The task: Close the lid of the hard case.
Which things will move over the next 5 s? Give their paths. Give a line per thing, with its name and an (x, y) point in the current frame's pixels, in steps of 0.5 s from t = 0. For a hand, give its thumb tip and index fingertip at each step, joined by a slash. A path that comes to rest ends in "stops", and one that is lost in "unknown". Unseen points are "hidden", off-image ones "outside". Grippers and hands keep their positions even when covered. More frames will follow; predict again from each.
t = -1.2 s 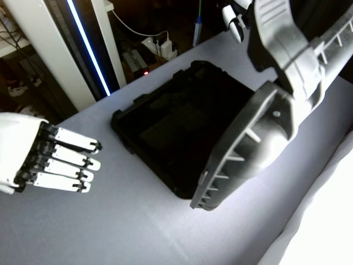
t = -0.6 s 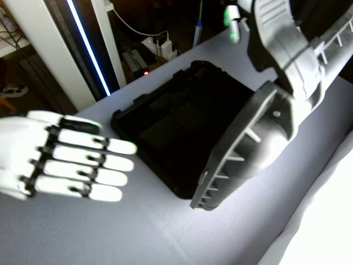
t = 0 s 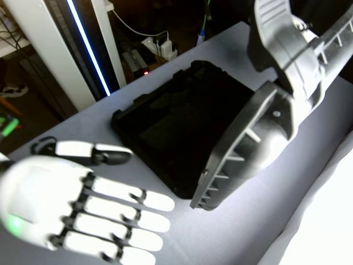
black hard case lid: (282, 112) (282, 112) (282, 112) (268, 98) (236, 91) (197, 96) (192, 100) (192, 107) (193, 115) (194, 119) (194, 119)
left robot hand: (131, 156)/(173, 205) (164, 152)/(223, 207) (177, 154)/(250, 211) (181, 139)/(259, 186) (165, 123)/(236, 151) (142, 113)/(202, 119) (122, 112)/(175, 125) (110, 115)/(157, 129) (105, 118)/(149, 133) (111, 118)/(154, 132) (124, 116)/(166, 131)
right robot hand: (258, 55)/(309, 69) (269, 71)/(320, 83) (276, 67)/(326, 79) (278, 56)/(335, 68) (274, 43)/(327, 57) (270, 33)/(308, 49) (234, 29)/(280, 55) (223, 33)/(265, 54) (224, 33)/(269, 40) (231, 35)/(283, 34) (238, 43)/(296, 38)

